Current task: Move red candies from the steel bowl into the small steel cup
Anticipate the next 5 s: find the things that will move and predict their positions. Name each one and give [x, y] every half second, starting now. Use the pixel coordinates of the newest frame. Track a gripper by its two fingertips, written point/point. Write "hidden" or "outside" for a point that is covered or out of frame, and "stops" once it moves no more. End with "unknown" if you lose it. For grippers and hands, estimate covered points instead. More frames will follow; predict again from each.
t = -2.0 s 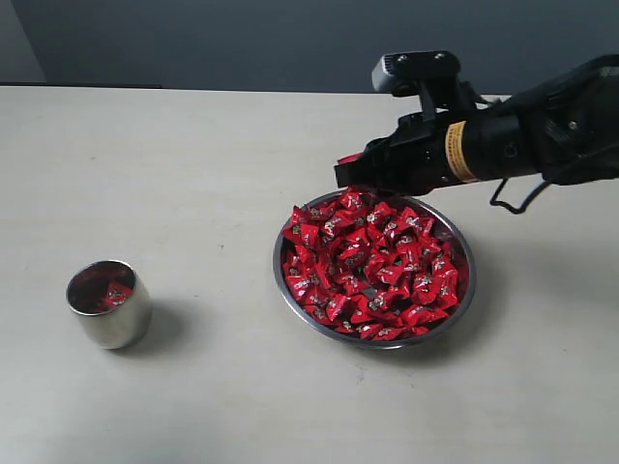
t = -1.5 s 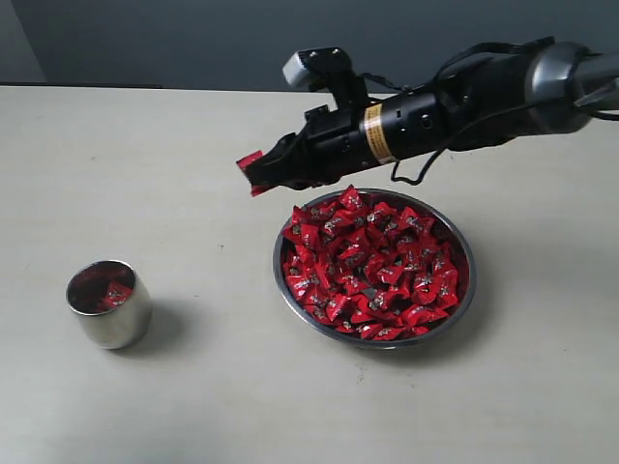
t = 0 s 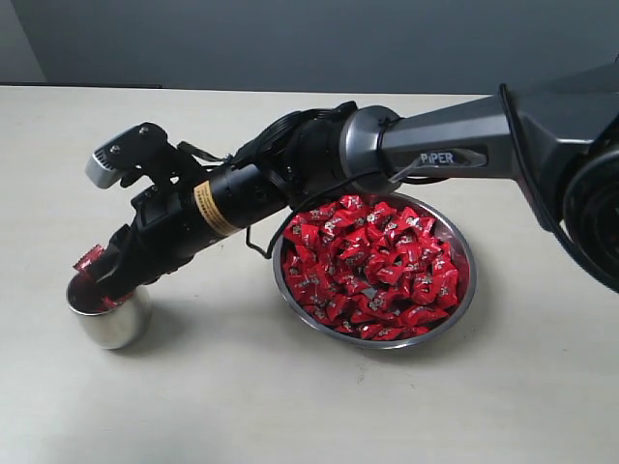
red wrapped candy: [97, 273] [106, 295] [111, 291] stops
robot's right gripper: [85, 279]/[103, 262] [79, 283]/[107, 260] [144, 96]/[163, 91] [378, 48]/[398, 48] [468, 138]/[489, 140] [424, 247]/[445, 247] [394, 237]/[423, 237] [369, 207]/[397, 207] [361, 231]/[387, 232] [359, 239]/[384, 240] [358, 236]/[384, 236]

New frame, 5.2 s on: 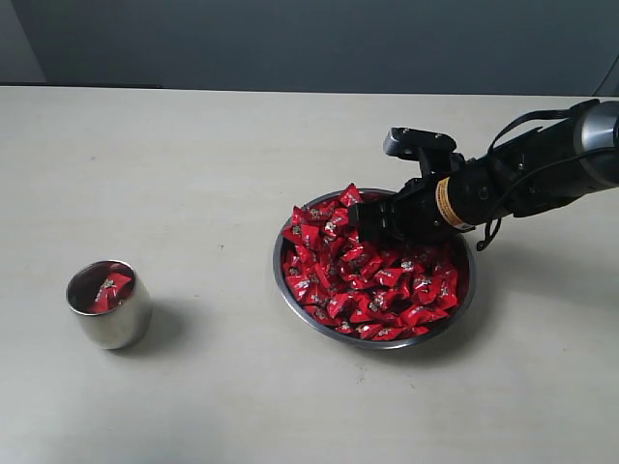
red wrapped candy: hidden hidden [379, 198] [389, 177] hidden hidden hidden hidden hidden hidden [88, 295]
robot's right gripper: [359, 236]/[384, 236] [365, 236]/[379, 236] [365, 197]/[379, 197] [400, 179]/[416, 179] [456, 189]/[474, 189] [402, 183]/[418, 182] [265, 186]/[277, 182] [140, 210]/[153, 203] [54, 271]/[67, 259] [63, 278]/[77, 267] [61, 276]/[89, 257]

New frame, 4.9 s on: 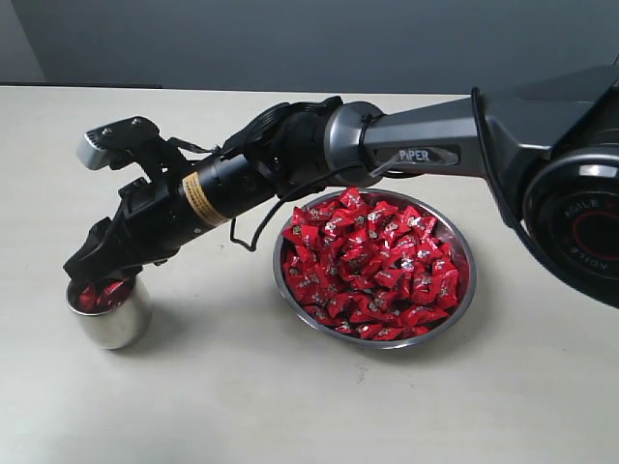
robot's right gripper: [61, 277]/[89, 257] [60, 254]/[88, 237] [168, 99]/[184, 96] [325, 82]/[337, 80] [452, 187]/[465, 185] [425, 223]/[437, 221] [368, 215]/[378, 213] [322, 206]/[332, 204] [331, 179]/[341, 180] [360, 173]/[370, 172] [413, 170]/[423, 170]

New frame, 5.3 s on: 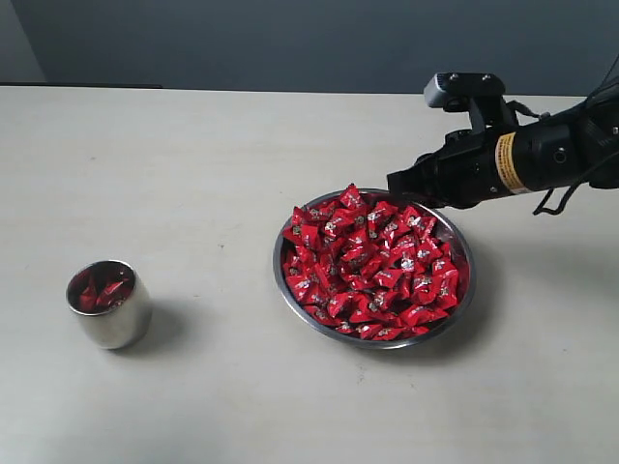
robot's right gripper: [394, 188]/[403, 187] [372, 210]/[379, 204] [359, 216]/[385, 203] [359, 235]/[382, 236] [359, 249]/[383, 251] [343, 246]/[367, 247] [346, 256]/[371, 257] [329, 258]/[352, 263] [328, 270]/[351, 274] [334, 272]/[347, 274] [347, 221]/[361, 221]

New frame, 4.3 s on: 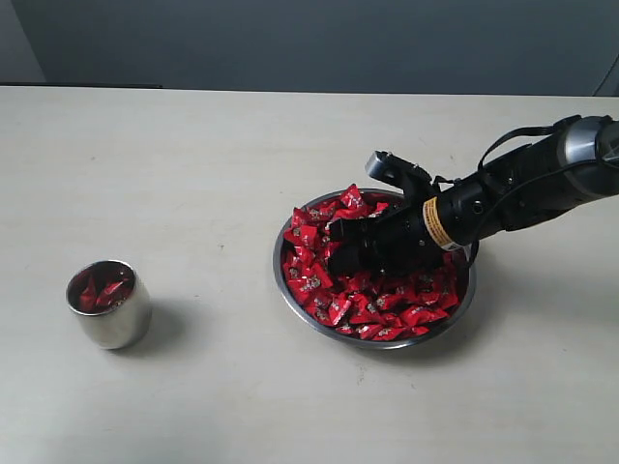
red wrapped candy: hidden hidden [368, 178] [396, 178] [394, 184] [325, 188] [230, 219] [133, 273] [103, 294] stops
robot's right gripper: [330, 270]/[350, 274] [343, 251]/[357, 252] [347, 201]/[362, 201] [392, 148]/[409, 147] [386, 172]/[403, 169] [308, 171]/[320, 167] [184, 209]/[196, 198] [97, 265]/[107, 250] [68, 279]/[78, 265] [65, 282]/[86, 255] [75, 161]/[99, 142]

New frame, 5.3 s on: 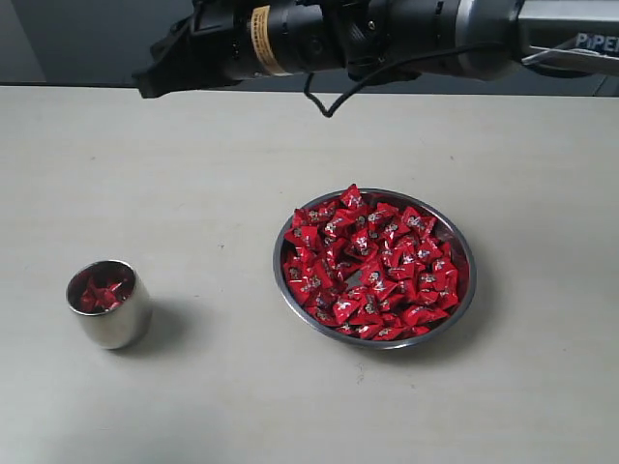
robot's right gripper: [161, 52]/[161, 52] [370, 54]/[370, 54] [580, 25]/[580, 24] [542, 187]/[542, 187] [453, 175]/[453, 175] [432, 195]/[432, 195] [392, 233]/[392, 233] [363, 248]/[384, 236] [363, 276]/[395, 262] [355, 277]/[386, 265] [365, 288]/[392, 276]

